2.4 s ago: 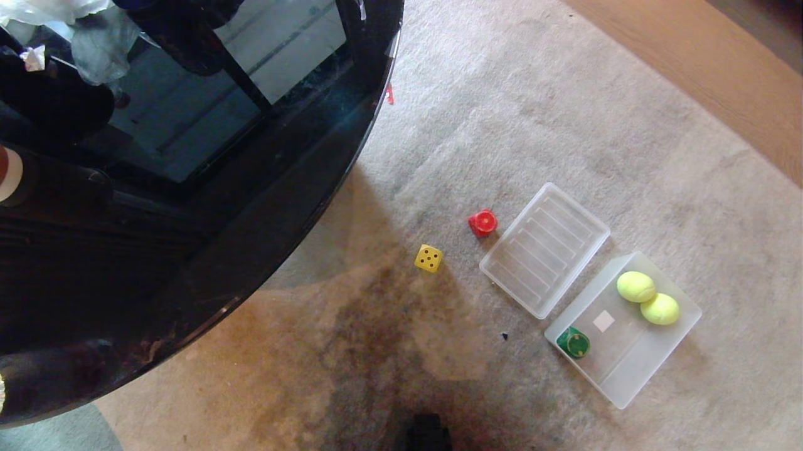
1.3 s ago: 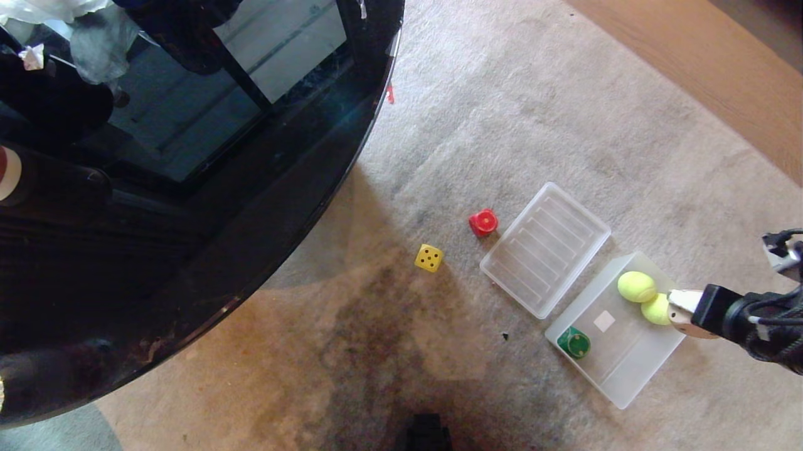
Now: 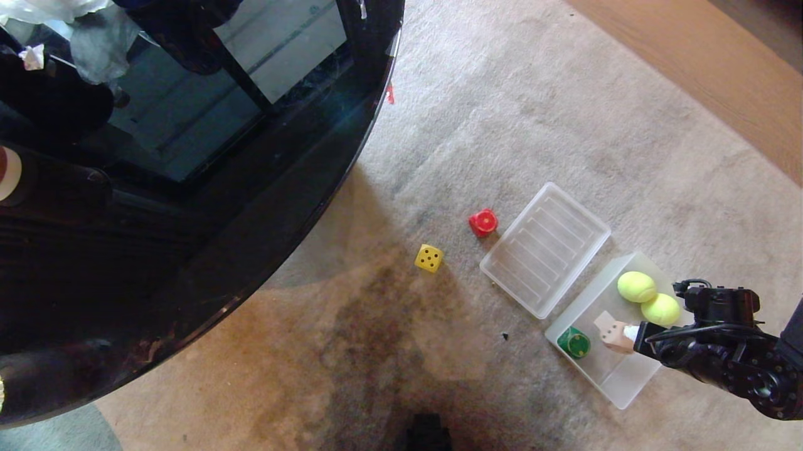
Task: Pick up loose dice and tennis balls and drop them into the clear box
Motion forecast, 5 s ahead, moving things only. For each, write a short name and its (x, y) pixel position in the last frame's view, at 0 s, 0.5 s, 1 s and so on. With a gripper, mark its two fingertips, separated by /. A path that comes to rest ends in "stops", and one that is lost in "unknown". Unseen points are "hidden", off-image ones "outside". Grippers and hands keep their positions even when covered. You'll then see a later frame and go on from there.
beige wooden die: (617, 333) (604, 357) (607, 353) (610, 347) stops
robot's right gripper: (629, 338)/(666, 351) (633, 336)/(686, 353) (674, 346)/(714, 359) (751, 380)/(752, 380) outside outside outside outside stops

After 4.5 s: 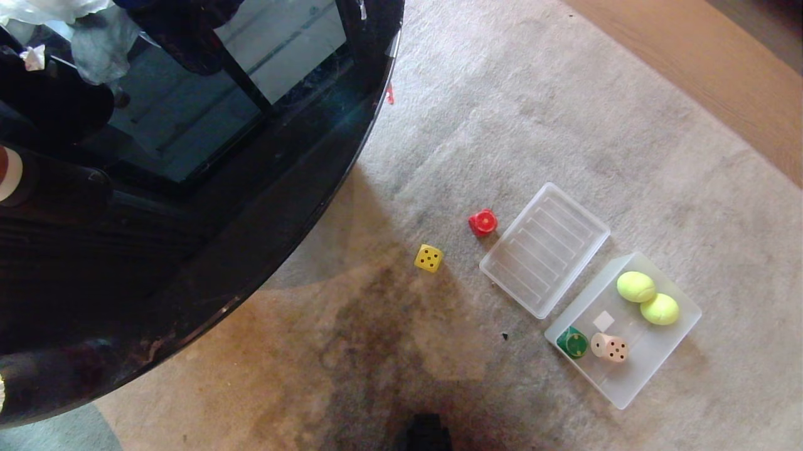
beige wooden die: (610, 347) (610, 347) (610, 347) (610, 347) (610, 347) (610, 347) (609, 347) (608, 349) (607, 350) (603, 356) (596, 368)
red die: (483, 223) (483, 223) (483, 223) (483, 223) (483, 223) (483, 223) (483, 223) (482, 225) (481, 227) (478, 236) (474, 253)

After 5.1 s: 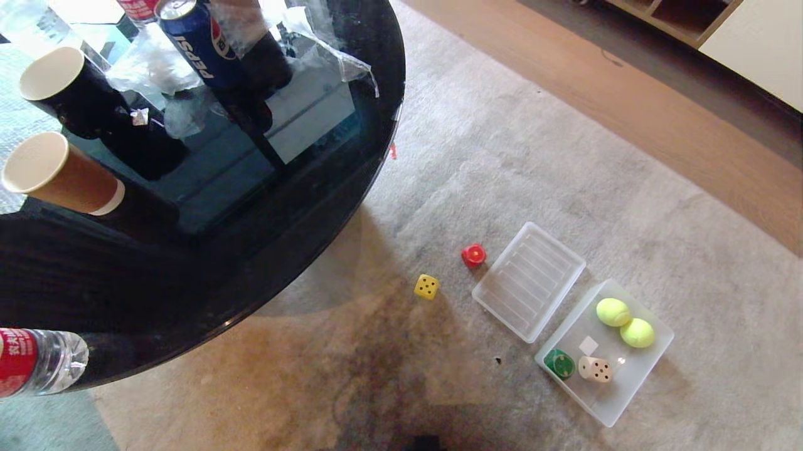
beige wooden die: (595, 370) (593, 377) (600, 390) (644, 430) (644, 430) (644, 430) (644, 430) (644, 430) (647, 437) hidden hidden
red die: (473, 256) (473, 264) (482, 274) (534, 289) (534, 289) (534, 289) (534, 289) (534, 289) (538, 305) (543, 330) (544, 330)

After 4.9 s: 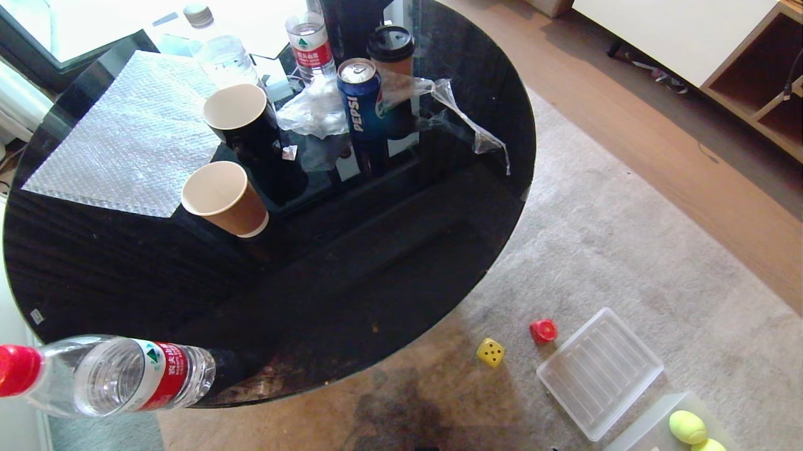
beige wooden die: hidden hidden hidden (663, 450) (667, 447) (669, 442) (669, 434) (669, 425) stops
red die: (543, 332) (546, 326) (550, 316) (556, 302) (564, 291) (569, 286) (569, 278) (568, 268) stops
robot's right gripper: outside outside outside outside outside outside outside outside outside outside (777, 345)/(778, 345)

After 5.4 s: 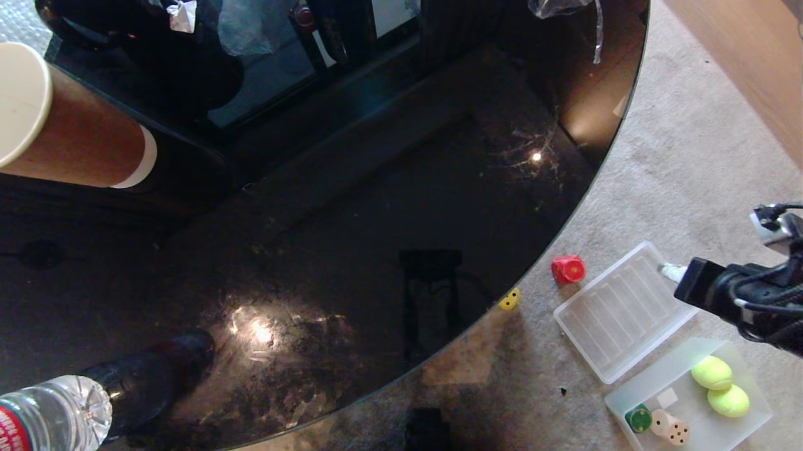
red die: (568, 269) (568, 269) (568, 269) (568, 269) (568, 269) (568, 269) (584, 274) (614, 282) (644, 291) (700, 327) (790, 405)
robot's right gripper: (660, 274)/(661, 274) (599, 261)/(604, 263) (572, 277)/(601, 284) (567, 274)/(603, 277) (554, 281)/(590, 279) (550, 280)/(587, 272) (555, 278)/(577, 273) (564, 280)/(584, 275) (611, 290)/(636, 286) (674, 319)/(706, 318) outside

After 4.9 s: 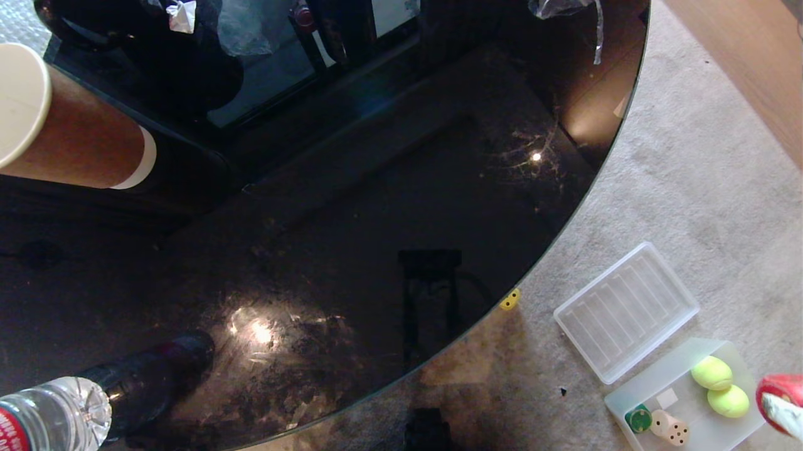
beige wooden die: (670, 427) (670, 427) (670, 427) (670, 427) (669, 424) (668, 417) (664, 385) (664, 380) (627, 348) (591, 318) (590, 317)
robot's right gripper: (776, 411)/outside outside outside outside stops

